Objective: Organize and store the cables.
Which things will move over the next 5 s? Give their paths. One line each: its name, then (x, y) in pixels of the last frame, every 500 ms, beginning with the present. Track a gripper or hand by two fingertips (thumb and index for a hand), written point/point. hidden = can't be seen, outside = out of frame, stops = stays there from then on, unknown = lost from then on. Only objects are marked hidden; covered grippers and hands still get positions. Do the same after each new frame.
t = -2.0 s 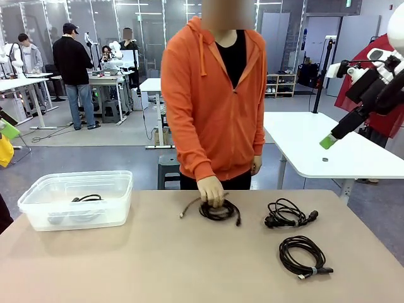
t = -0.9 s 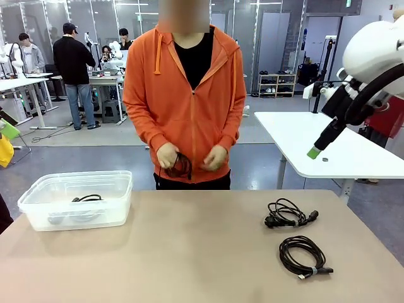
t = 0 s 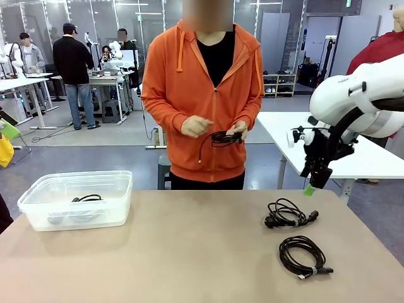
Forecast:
black power cord: (289, 214) (289, 214) (289, 214) (289, 214) (289, 214) (289, 214) (289, 214) (291, 214) (294, 207) (295, 191) (295, 191)
coiled black USB cable: (223, 140) (221, 135) (225, 129) (225, 124) (224, 129) (223, 125) (222, 127) (222, 131) (224, 134) (226, 134) (226, 131)
hand on the left: (212, 122)/(206, 130) (213, 124)/(211, 141) (220, 124)/(217, 137) (222, 118)/(214, 131) (221, 125)/(215, 136) (222, 121)/(216, 131) (221, 123)/(219, 134) (219, 128)/(222, 142) (219, 131)/(224, 145) (222, 133)/(227, 145) (222, 128)/(228, 143)
hand on the right: (229, 132)/(239, 140) (228, 129)/(232, 139) (229, 121)/(232, 134) (237, 112)/(231, 128) (226, 122)/(229, 136) (225, 120)/(222, 131) (224, 122)/(222, 134) (223, 126)/(223, 139) (226, 128)/(225, 141) (235, 129)/(230, 140) (236, 126)/(230, 136)
robot's right gripper: (304, 177)/(307, 193) (301, 191)/(309, 208) (300, 201)/(309, 220) (298, 207)/(306, 226) (294, 210)/(301, 229) (296, 213)/(302, 232) (295, 224)/(296, 228) (295, 225)/(296, 229) (295, 217)/(296, 220) (295, 197)/(296, 201) (295, 197)/(295, 201)

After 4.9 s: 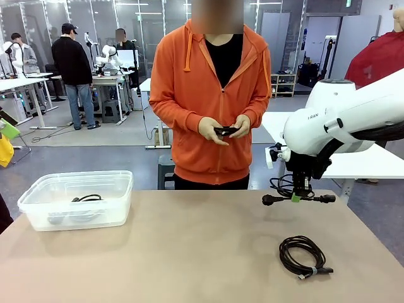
black power cord: (295, 191) (295, 192) (269, 188) (235, 206) (206, 224) (197, 234) (194, 239) stops
coiled black USB cable: (226, 131) (227, 129) (226, 131) (226, 130) (225, 127) (224, 122) (222, 121) (223, 120) (225, 121) (225, 123) (222, 106)
hand on the left: (223, 128)/(228, 145) (221, 128)/(228, 138) (222, 129)/(229, 136) (222, 127)/(227, 134) (222, 124)/(225, 131) (223, 118)/(224, 125) (223, 118)/(224, 125) (226, 118)/(224, 124) (226, 118)/(225, 125) (226, 122)/(223, 127) (224, 101)/(221, 106)
hand on the right: (235, 126)/(230, 136) (237, 126)/(229, 134) (232, 131)/(229, 136) (233, 128)/(229, 134) (234, 125)/(229, 131) (232, 122)/(228, 126) (229, 122)/(226, 126) (228, 121)/(225, 126) (231, 120)/(229, 127) (229, 119)/(229, 127) (229, 99)/(228, 106)
robot's right gripper: (295, 197)/(295, 200) (294, 198)/(295, 201) (270, 194)/(270, 197) (232, 206)/(232, 211) (203, 229)/(203, 234) (193, 241)/(193, 245) (192, 238)/(190, 251) (193, 228)/(191, 251) (199, 221)/(196, 244) (226, 196)/(221, 217) (287, 179)/(281, 197)

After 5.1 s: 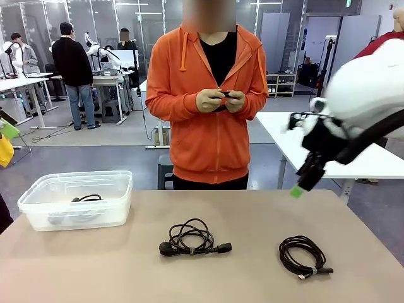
coiled black USB cable: (222, 101) (221, 120) (219, 119) (220, 116) (234, 109) (258, 104) (282, 101) (284, 105) (286, 110) (286, 114) (285, 117)
hand on the left: (224, 95)/(221, 101) (219, 120)/(222, 124) (214, 119)/(217, 123) (216, 116)/(219, 119) (235, 104)/(241, 109) (263, 97)/(266, 102) (294, 93)/(300, 94) (304, 119)/(308, 120) (313, 144)/(317, 146) (311, 150)/(313, 153) (300, 143)/(302, 147)
hand on the right: (229, 94)/(227, 100) (224, 116)/(224, 124) (222, 114)/(219, 124) (223, 111)/(222, 120) (235, 102)/(237, 109) (261, 97)/(262, 106) (287, 93)/(290, 100) (286, 98)/(289, 105) (285, 103)/(288, 110) (285, 106)/(287, 112) (285, 107)/(286, 113)
robot's left gripper: (14, 136)/(15, 126) (15, 136)/(15, 126) (67, 155)/(72, 141) (113, 184)/(119, 164) (131, 196)/(139, 175) (131, 196)/(139, 175) (168, 226)/(172, 202) (186, 247)/(186, 221) (192, 258)/(193, 232) (195, 261)/(196, 236) (194, 266)/(195, 242)
robot's right gripper: (298, 176)/(292, 194) (338, 164)/(330, 179) (343, 161)/(335, 174) stops

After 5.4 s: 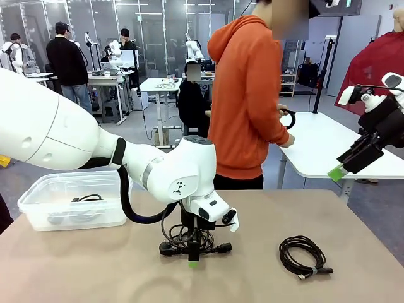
black power cord: (193, 240) (193, 240) (193, 242) (187, 228) (177, 207) (172, 199) (168, 196) (143, 180) (107, 179) (82, 179) (76, 180)
coiled black USB cable: (285, 119) (295, 118) (267, 120) (252, 120) (251, 121) (248, 125) (240, 127) (222, 125) (211, 126) (204, 127) (203, 123)
small gray cable tie: hidden hidden (246, 120) (241, 116) (245, 115) (247, 116) (243, 117) (224, 114) (210, 117) (203, 116) (203, 110)
hand on the left: (292, 138)/(292, 143) (297, 113)/(295, 123) (256, 117)/(253, 124) (242, 115)/(238, 120) (245, 114)/(242, 121) (247, 114)/(243, 120) (242, 114)/(238, 117) (220, 112)/(224, 110) (208, 115)/(212, 113) (201, 116)/(204, 113) (200, 112)/(203, 109)
hand on the right: (286, 107)/(286, 114) (298, 103)/(298, 109) (270, 107)/(266, 117) (251, 108)/(253, 120) (252, 105)/(252, 117) (254, 108)/(252, 118) (250, 113)/(248, 119) (231, 113)/(229, 118) (215, 114)/(213, 119) (206, 114)/(204, 119) (205, 109)/(202, 114)
robot's left gripper: (194, 266)/(195, 242) (193, 259)/(193, 255) (193, 258)/(193, 253) (190, 248)/(190, 244) (176, 210)/(176, 207) (173, 207)/(173, 204) (172, 206)/(172, 203) (146, 184)/(146, 181) (109, 185)/(110, 182) (75, 187)/(77, 184) (69, 187)/(71, 184)

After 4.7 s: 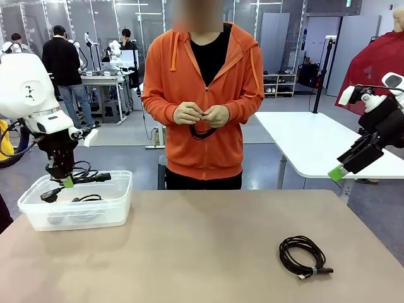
black power cord: (75, 180) (76, 181) (75, 182) (77, 187) (78, 191) (74, 195) (74, 200) stops
coiled black USB cable: (203, 127) (204, 121) (205, 115) (206, 114) (208, 112) (211, 112) (216, 111) (224, 101) (234, 105) (244, 133) (246, 151)
small gray cable tie: (203, 115) (203, 107) (202, 102) (204, 101) (205, 97) (207, 96) (211, 95) (226, 85) (239, 98) (255, 133) (257, 151)
hand on the left: (200, 116)/(203, 113) (201, 109)/(203, 106) (200, 104)/(203, 99) (201, 103)/(204, 98) (203, 99)/(205, 95) (204, 99)/(207, 94) (210, 98)/(210, 93) (225, 86)/(222, 92) (237, 97)/(238, 102) (240, 127)/(241, 137) (238, 146)/(238, 156)
hand on the right: (205, 114)/(201, 118) (205, 105)/(203, 112) (203, 104)/(203, 108) (204, 99)/(203, 105) (206, 95)/(205, 101) (207, 93)/(206, 99) (211, 92)/(211, 98) (227, 83)/(227, 89) (241, 98)/(240, 104) (252, 128)/(257, 135) (251, 145)/(257, 151)
robot's left gripper: (69, 187)/(71, 184) (70, 187)/(72, 184) (69, 188)/(71, 185) (70, 193)/(72, 191) (71, 198)/(73, 195) (68, 204)/(70, 200) (64, 204)/(69, 193) (61, 201)/(67, 187) stops

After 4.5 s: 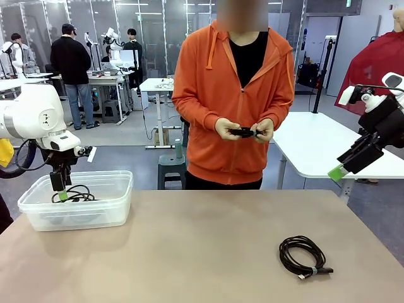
coiled black USB cable: (244, 133) (246, 151) (247, 170) (251, 187) (265, 200) (279, 213) (285, 218) stops
small gray cable tie: (255, 133) (257, 151) (258, 170) (262, 187) (277, 198) (291, 210) (297, 215) stops
hand on the left: (240, 127)/(241, 137) (238, 146)/(238, 156) (237, 166)/(236, 175) (231, 182)/(231, 191) (211, 187)/(209, 196) (191, 192)/(187, 200) (190, 192)/(186, 199) (181, 187)/(176, 195) (174, 176)/(170, 182) (163, 172)/(159, 177) (149, 172)/(146, 178)
hand on the right: (252, 128)/(257, 135) (251, 145)/(257, 151) (250, 162)/(257, 168) (250, 175)/(258, 180) (254, 171)/(262, 176) (258, 167)/(266, 172) (258, 171)/(262, 176) (254, 181)/(256, 187) (251, 180)/(252, 185) (246, 179)/(246, 184) (238, 177)/(239, 183)
robot's left gripper: (62, 199)/(68, 185) (62, 199)/(68, 185) (62, 192)/(67, 179) (61, 153)/(63, 146) (47, 127)/(45, 120) (49, 122)/(44, 113) (56, 133)/(48, 120) (45, 139)/(39, 126) stops
robot's right gripper: (341, 163)/(333, 176) (341, 163)/(333, 176) (341, 163)/(333, 176) (341, 163)/(333, 176) (341, 163)/(333, 176) (341, 163)/(333, 176) (341, 163)/(333, 176) (341, 163)/(333, 176) (341, 163)/(333, 177) (344, 173)/(350, 200) (319, 203)/(339, 232)

